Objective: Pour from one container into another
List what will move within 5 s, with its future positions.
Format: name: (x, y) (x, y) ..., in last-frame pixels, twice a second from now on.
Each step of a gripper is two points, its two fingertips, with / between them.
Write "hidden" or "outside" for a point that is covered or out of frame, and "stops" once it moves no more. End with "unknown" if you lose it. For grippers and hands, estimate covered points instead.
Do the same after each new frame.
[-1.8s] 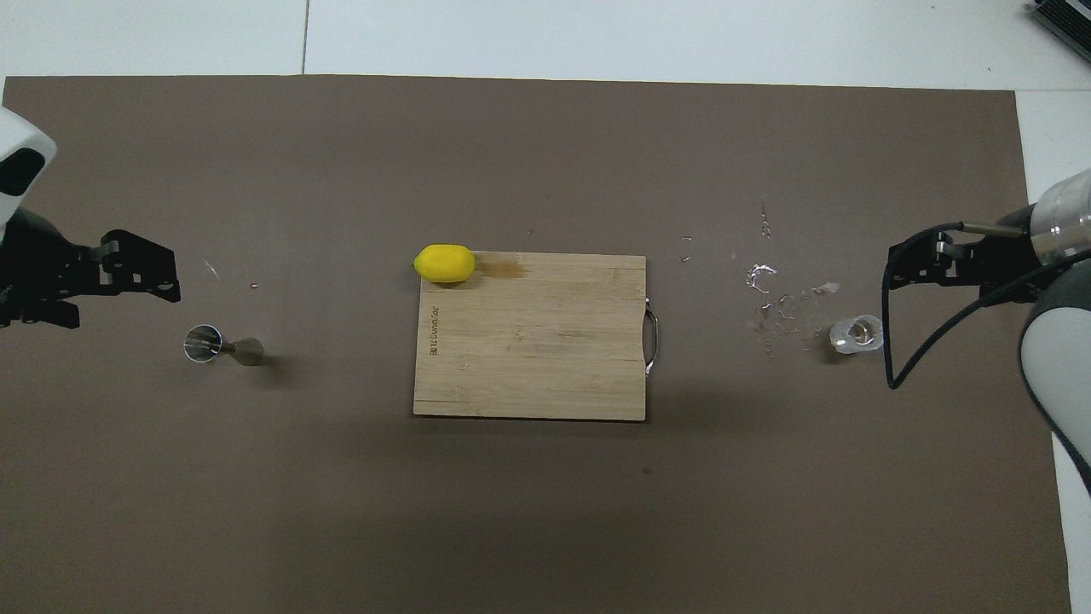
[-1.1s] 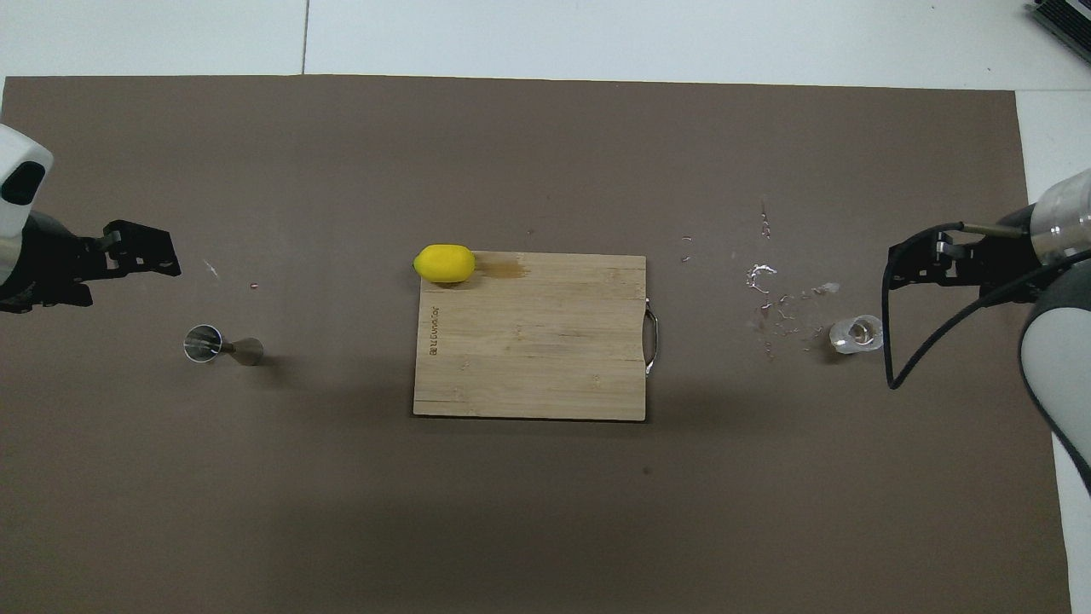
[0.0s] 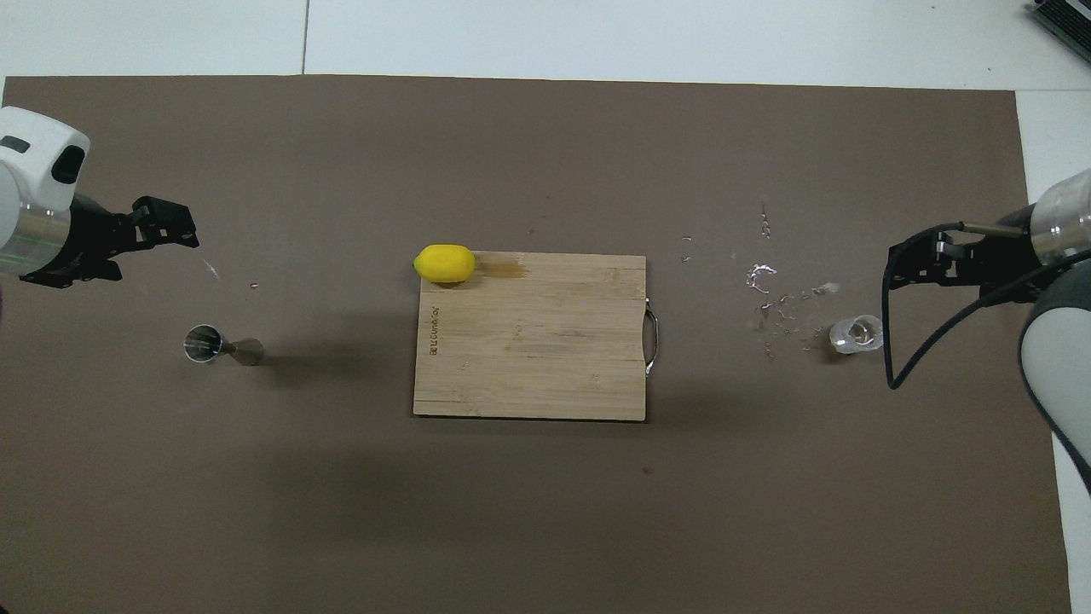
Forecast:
robot's left gripper: (188, 237)/(115, 268) (199, 248)/(130, 278) (259, 276)/(188, 302) (282, 290)/(219, 322) (229, 303)/(174, 316) (140, 332)/(100, 310) (145, 345)/(118, 308) (160, 364)/(155, 313) (134, 388)/(135, 326) (165, 395)/(165, 335) (195, 386)/(191, 327)

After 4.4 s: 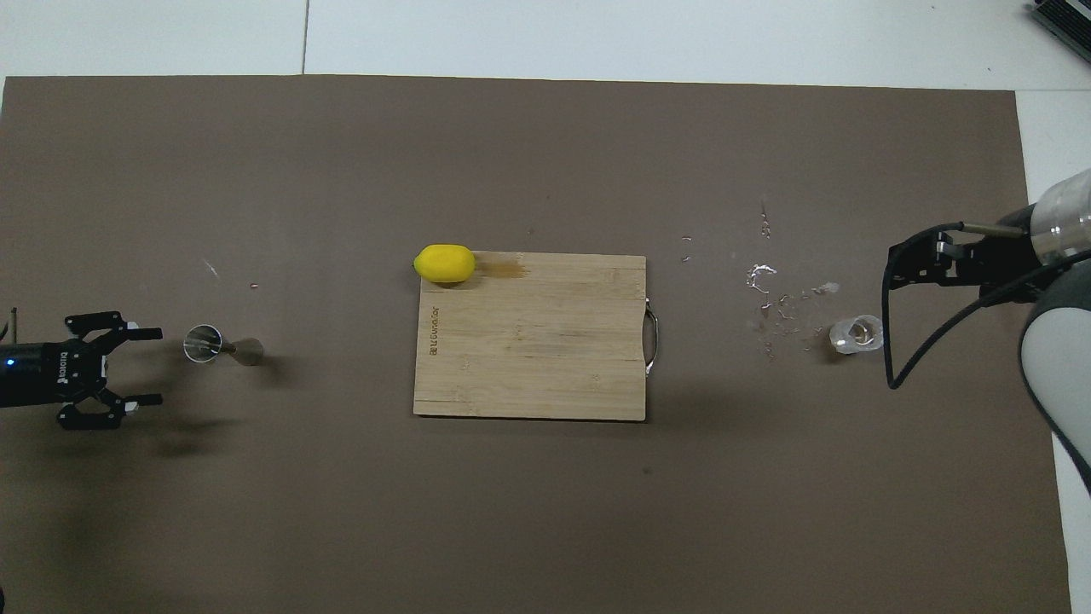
metal jigger: (222, 346) (222, 346) (222, 346) (222, 346) (222, 346) (222, 346) (222, 346) (222, 346) (220, 343) (208, 338) (230, 325)
robot's left gripper: (158, 395)/(158, 335) (192, 386)/(188, 327) (227, 387)/(226, 325) (237, 375)/(234, 313) (234, 369)/(230, 307) (232, 368)/(229, 305) (231, 365)/(227, 302) (233, 358)/(229, 307) (236, 340)/(235, 319) (233, 332)/(232, 317) (258, 322)/(258, 307)

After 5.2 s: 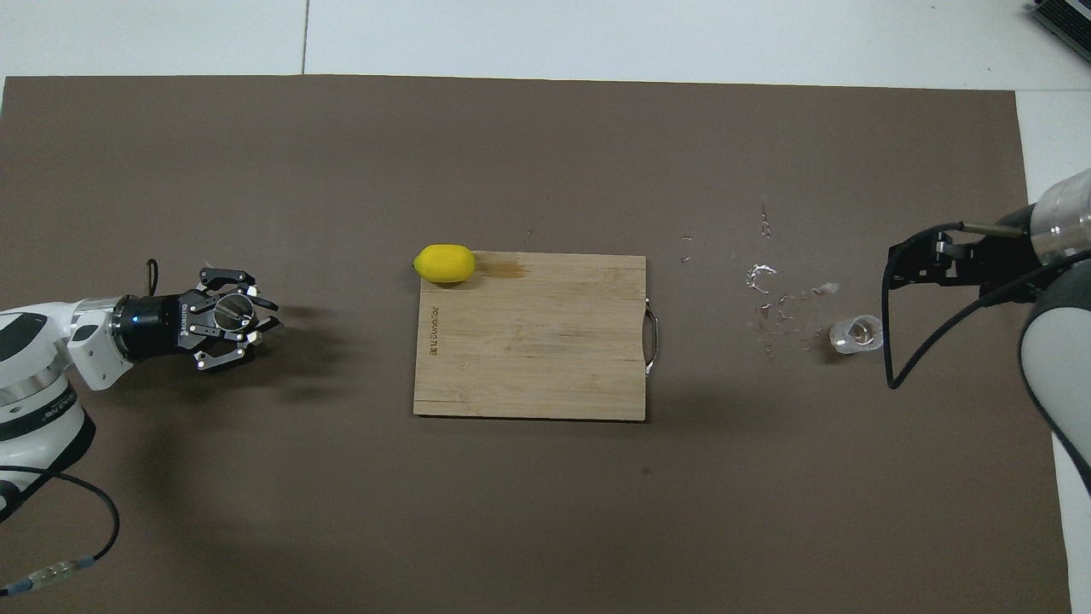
metal jigger: (242, 319) (307, 298) (383, 291) (464, 287) (507, 292) (535, 303) (549, 306) (553, 308) (557, 313) stops
robot's left gripper: (279, 319)/(278, 302) (347, 301)/(348, 286) (405, 295)/(405, 278) (515, 286)/(512, 267) (561, 298)/(555, 278) (582, 302)/(576, 285) (592, 301)/(587, 287) (592, 298)/(589, 288) (597, 304)/(593, 293) (598, 326)/(579, 277) (582, 347)/(561, 286)

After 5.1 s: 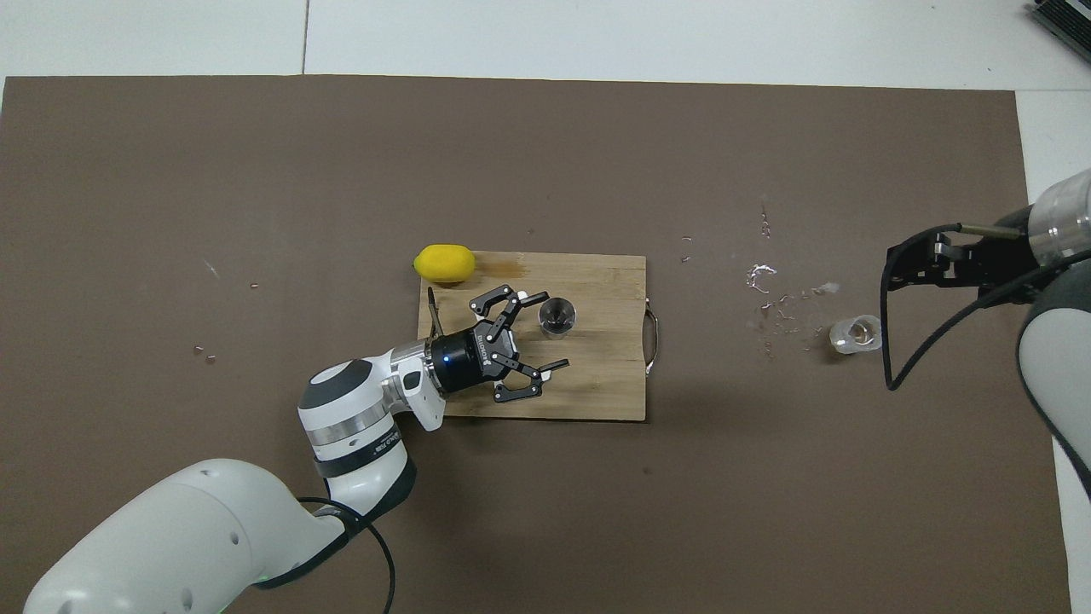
robot's left gripper: (569, 354)/(550, 293) (496, 391)/(482, 324) (333, 444)/(337, 370) (114, 462)/(142, 383) outside/(32, 382) outside outside outside outside outside outside
robot's right gripper: (979, 296)/(892, 280) (980, 307)/(892, 291) (979, 310)/(893, 284) (935, 304)/(876, 254) (946, 308)/(910, 249) (933, 314)/(923, 253) (916, 331)/(914, 273) (892, 359)/(888, 305) (860, 363)/(858, 312) (849, 357)/(848, 306) (839, 344)/(839, 312)

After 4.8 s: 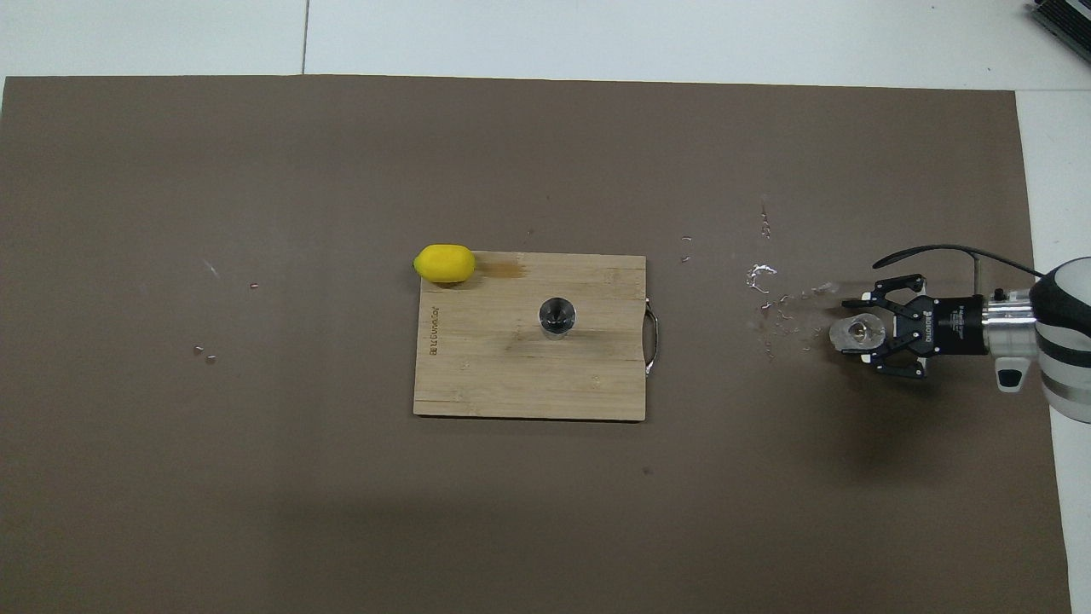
small clear glass: (856, 334) (856, 328) (820, 303) (768, 291) (742, 286) (683, 282) (631, 286) (601, 293) (589, 300) (579, 305) (576, 305)
robot's left gripper: outside outside outside outside (25, 323)/outside (74, 317)/(11, 275) (81, 301)/(17, 264) (77, 354)/(14, 315) (117, 359)/(55, 321) (146, 353)/(86, 317) (157, 328)/(95, 295)
robot's right gripper: (843, 351)/(843, 303) (839, 343)/(839, 312) (800, 321)/(801, 287) (746, 310)/(745, 276) (727, 308)/(722, 272) (682, 303)/(679, 267) (617, 312)/(614, 276) (595, 313)/(593, 277) (587, 319)/(584, 283) stops

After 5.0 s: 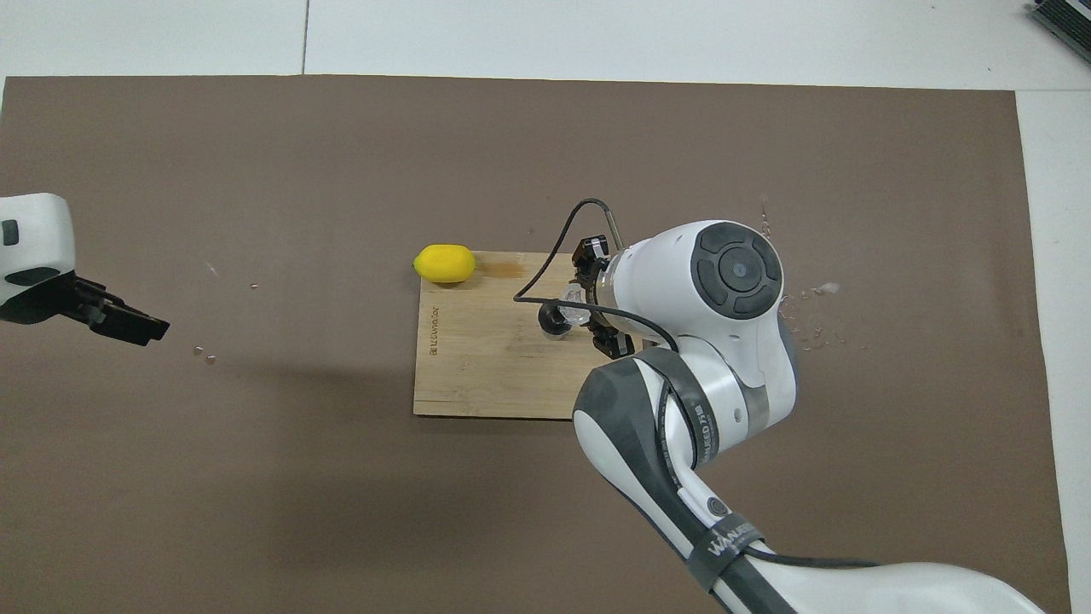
small clear glass: (576, 305) (574, 306) (571, 309) (576, 305) (578, 304) (599, 296) (687, 284) (771, 293) (829, 314) (835, 321) (837, 323)
robot's left gripper: (157, 326)/(95, 293) (154, 324)/(92, 291) (139, 321)/(76, 289) (55, 284)/outside outside (41, 279)/outside (64, 281)/outside stops
robot's right gripper: (586, 318)/(577, 283) (591, 316)/(580, 282) (593, 320)/(579, 287) (594, 319)/(583, 285) (589, 320)/(580, 285) (591, 312)/(588, 276) (647, 297)/(648, 263) (768, 311)/(766, 278) (821, 335)/(818, 304) stops

